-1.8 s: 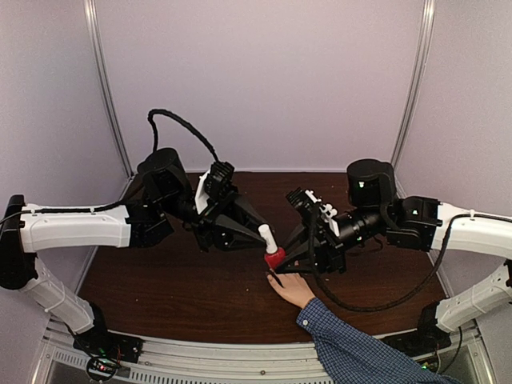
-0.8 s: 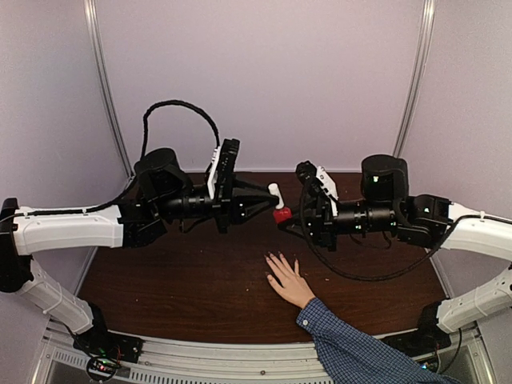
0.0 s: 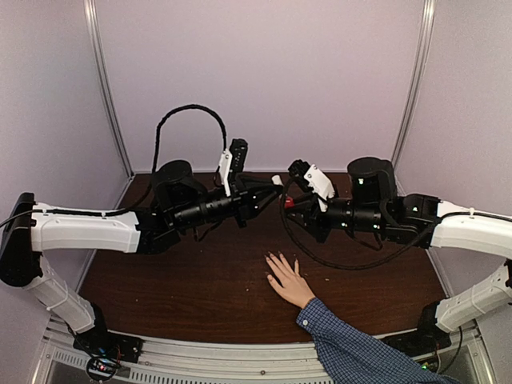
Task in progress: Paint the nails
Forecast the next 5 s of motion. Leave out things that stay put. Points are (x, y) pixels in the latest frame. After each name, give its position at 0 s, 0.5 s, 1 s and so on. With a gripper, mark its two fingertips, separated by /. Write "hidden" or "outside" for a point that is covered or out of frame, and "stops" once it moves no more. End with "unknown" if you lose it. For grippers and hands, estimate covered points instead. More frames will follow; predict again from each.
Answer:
red nail polish bottle: (287, 202) (286, 203) (285, 223) (284, 244) (281, 250) (280, 253) (280, 253) (280, 254) (280, 253) (280, 251) (279, 247)
white brush cap: (279, 186) (279, 186) (278, 208) (275, 228) (272, 235) (271, 238) (271, 239) (270, 239) (270, 239) (270, 237) (270, 233)
robot's left gripper: (279, 185)/(282, 188) (278, 186)/(286, 197) (260, 184)/(263, 207) (265, 221)/(263, 239) (272, 228)/(270, 242) (274, 235)/(272, 245) (273, 237)/(271, 246) (274, 239)/(273, 249) (275, 242)/(274, 248) (274, 238)/(273, 244) (273, 234)/(273, 240)
robot's right gripper: (284, 211)/(289, 205) (282, 212)/(286, 205) (284, 233)/(286, 226) (284, 257)/(284, 251) (282, 260)/(283, 254) (281, 263)/(281, 256) (281, 263)/(281, 257) (281, 263)/(281, 257) (281, 264)/(281, 257) (280, 260)/(281, 253) (281, 256)/(281, 249)

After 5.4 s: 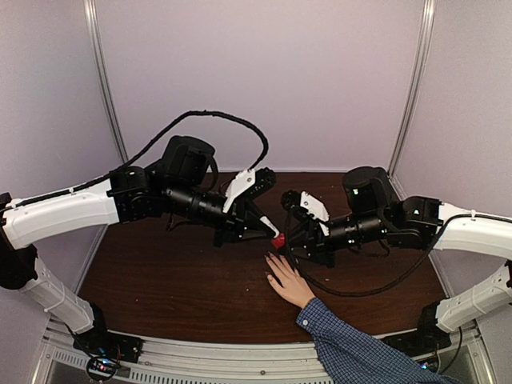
robot's left gripper: (272, 228)/(273, 233) (269, 221)/(270, 226) (270, 219)/(271, 224) (270, 220)/(271, 225) (269, 220)/(270, 225) (268, 219)/(269, 224) (267, 218)/(268, 223) (266, 216)/(267, 221) (266, 214)/(266, 220) (264, 219)/(265, 224) (264, 219)/(265, 224)

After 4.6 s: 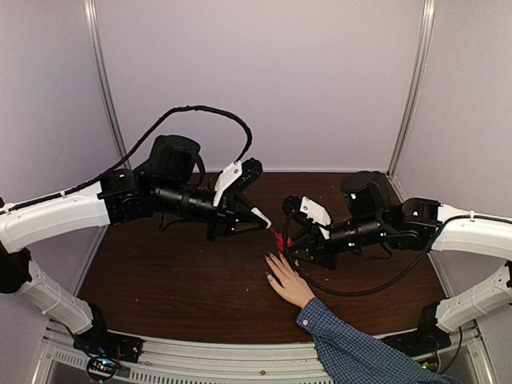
red nail polish bottle: (284, 243) (282, 245) (282, 245) (282, 245) (284, 244) (287, 241) (291, 238) (317, 224) (320, 220) stops
white brush cap: (264, 222) (264, 222) (264, 222) (265, 226) (263, 226) (259, 224) (255, 221) (256, 244) (259, 258) (264, 266) (265, 267)
robot's left gripper: (264, 219)/(265, 224) (264, 219)/(265, 224) (265, 220)/(265, 225) (265, 225)/(266, 230) (266, 227)/(266, 232) (266, 224)/(267, 229) (257, 219)/(257, 224) (257, 245)/(258, 248) (260, 258)/(261, 262) (264, 267)/(265, 271) (266, 265)/(267, 269)
robot's right gripper: (285, 253)/(287, 247) (284, 255)/(286, 249) (284, 255)/(285, 249) (284, 255)/(285, 249) (284, 256)/(285, 249) (283, 257)/(285, 250) (289, 251)/(291, 245) (317, 234)/(320, 229) (318, 230)/(321, 226) stops

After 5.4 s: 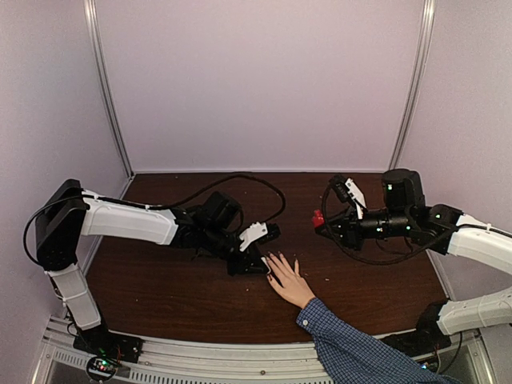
red nail polish bottle: (318, 220) (318, 222) (318, 222) (318, 222) (318, 222) (318, 222) (321, 219) (329, 210) stops
white brush cap: (266, 267) (265, 266) (263, 263) (262, 263) (260, 246) (265, 259) (266, 260) stops
robot's left gripper: (266, 267)/(267, 271) (265, 265)/(266, 269) (263, 263)/(264, 267) (261, 263)/(263, 267) (259, 245)/(261, 249) (264, 259)/(265, 263) (266, 261)/(267, 265) (268, 264)/(269, 269) stops
robot's right gripper: (317, 230)/(320, 226) (317, 231)/(319, 227) (317, 231)/(319, 228) (317, 231)/(319, 228) (317, 231)/(319, 228) (317, 231)/(319, 228) (319, 229)/(321, 225) (327, 219)/(331, 216) stops

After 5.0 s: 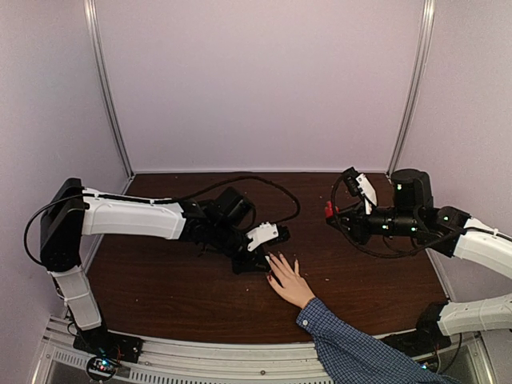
red nail polish bottle: (330, 210) (331, 210) (331, 210) (331, 211) (330, 211) (331, 211) (332, 210) (340, 208) (349, 204) stops
white brush cap: (269, 263) (269, 264) (268, 265) (267, 264) (267, 263) (265, 260) (264, 246) (272, 244) hidden hidden hidden
robot's left gripper: (268, 265)/(269, 270) (268, 266)/(269, 270) (267, 268)/(268, 272) (266, 266)/(267, 271) (264, 264)/(265, 269) (263, 262)/(264, 266) (262, 244)/(263, 249) (269, 249)/(271, 254) (260, 245)/(264, 248) (266, 255)/(271, 258) (269, 261)/(274, 264)
robot's right gripper: (328, 220)/(332, 217) (328, 220)/(332, 217) (328, 220)/(332, 217) (328, 221)/(332, 217) (328, 221)/(332, 217) (328, 221)/(332, 217) (329, 219)/(333, 216) (340, 216)/(344, 213) (347, 212)/(351, 210) stops

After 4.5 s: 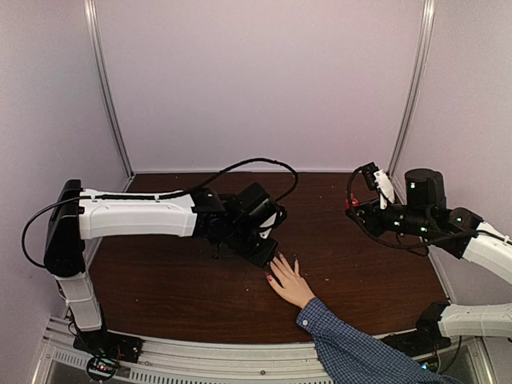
robot's left gripper: (267, 256)/(271, 258) (269, 261)/(274, 264) (268, 262)/(272, 265) (267, 265)/(272, 268) (266, 264)/(270, 266) (261, 262)/(266, 264) (258, 257)/(263, 260) (267, 265)/(272, 268) stops

